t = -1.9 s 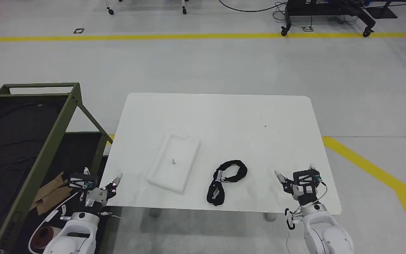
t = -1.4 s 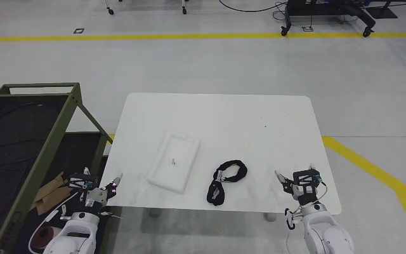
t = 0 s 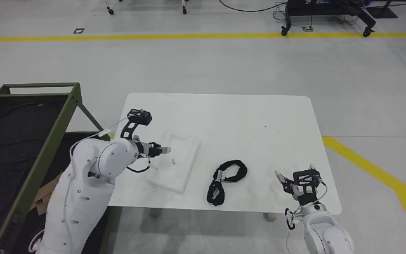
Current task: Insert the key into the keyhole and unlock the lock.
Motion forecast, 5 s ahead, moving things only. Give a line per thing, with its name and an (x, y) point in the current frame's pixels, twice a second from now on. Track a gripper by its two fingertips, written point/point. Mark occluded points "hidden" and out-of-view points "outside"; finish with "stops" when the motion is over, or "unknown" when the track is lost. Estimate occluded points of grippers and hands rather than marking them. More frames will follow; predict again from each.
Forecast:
small silver key: (173, 161) (173, 161) (173, 161) (173, 161) (174, 162) (175, 162) (173, 157) (168, 149) (164, 140) (161, 139) (159, 142)
robot's left gripper: (137, 143)/(172, 151) (151, 146)/(181, 149) (155, 147)/(184, 151) (159, 159)/(188, 158) (167, 162)/(184, 162) (172, 164)/(182, 164) (177, 160)/(177, 160) (176, 142)/(176, 142) (163, 135)/(163, 135) (150, 152)/(150, 152) (150, 152)/(150, 152)

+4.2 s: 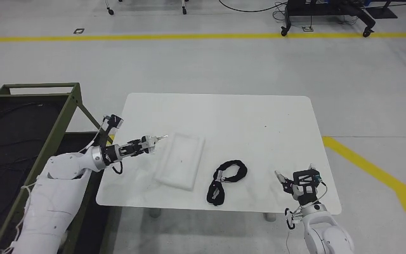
small silver key: (162, 137) (160, 140) (158, 143) stops
robot's left gripper: (156, 143)/(156, 143) (150, 152)/(150, 152) stops
robot's right gripper: (272, 174)/(309, 167) (272, 174)/(309, 167) (272, 174)/(309, 167) (277, 176)/(321, 168) (263, 188)/(307, 175) (235, 214)/(269, 189) (205, 217)/(237, 191) (197, 222)/(230, 201) (197, 199)/(233, 177) (208, 186)/(228, 154) (212, 189)/(206, 156)

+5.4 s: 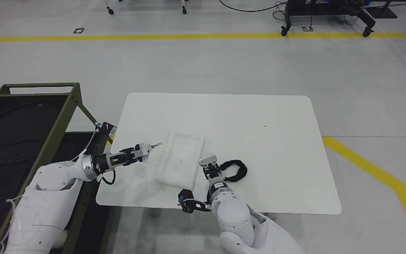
black chain lock with silver cylinder: (225, 181) (225, 181) (225, 181) (225, 181) (225, 181) (225, 181) (224, 180) (221, 177) (216, 174) (216, 185) (218, 195)
robot's right gripper: (214, 189)/(205, 156) (220, 183)/(190, 169) (220, 179)/(189, 166) (230, 183)/(197, 174) (233, 194)/(200, 187) (223, 187)/(207, 183) (215, 180)/(214, 180) (219, 167)/(218, 167) (219, 167)/(219, 166) (210, 167)/(209, 166) (210, 172)/(210, 170)

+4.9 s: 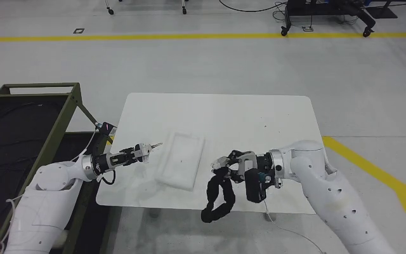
small silver key: (156, 145) (156, 145) (156, 145) (156, 145) (156, 145) (161, 150) (168, 156) (172, 155) (178, 153) (184, 152) (189, 154)
black chain lock with silver cylinder: (218, 196) (218, 190) (216, 196) (215, 167) (214, 161) (214, 157) (216, 157) (218, 156) (218, 158) (217, 161) (210, 166)
robot's left gripper: (150, 152)/(150, 152) (150, 152)/(150, 152) (150, 152)/(150, 152) (150, 152)/(150, 152) (150, 152)/(150, 152) (150, 152)/(150, 152) (162, 162)/(162, 162) (165, 159)/(165, 159) (174, 157)/(174, 157) (179, 159)/(179, 159) (182, 161)/(182, 161)
robot's right gripper: (210, 172)/(210, 171) (205, 171)/(205, 170) (205, 155)/(205, 154) (204, 131)/(203, 130) (206, 123)/(206, 123) (207, 124)/(207, 124) (221, 126)/(221, 126) (225, 126)/(225, 127) (232, 129)/(232, 129) (225, 133)/(225, 133) (216, 135)/(216, 135)

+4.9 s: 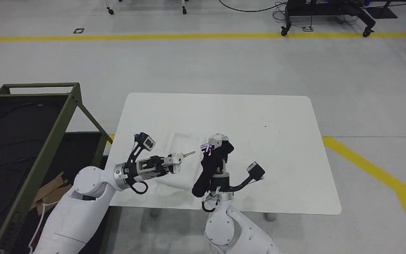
robot's right gripper: (218, 134)/(218, 134) (212, 135)/(212, 135) (209, 134)/(209, 134) (208, 134)/(208, 134) (213, 133)/(213, 133) stops

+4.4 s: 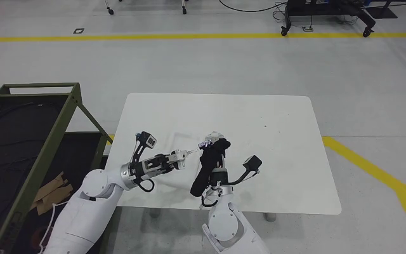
robot's left gripper: (185, 157)/(185, 157) (185, 155)/(185, 155) (187, 155)/(187, 155) (187, 154)/(187, 154) (188, 153)/(188, 153) (190, 154)/(190, 154) (192, 158)/(192, 157) stops

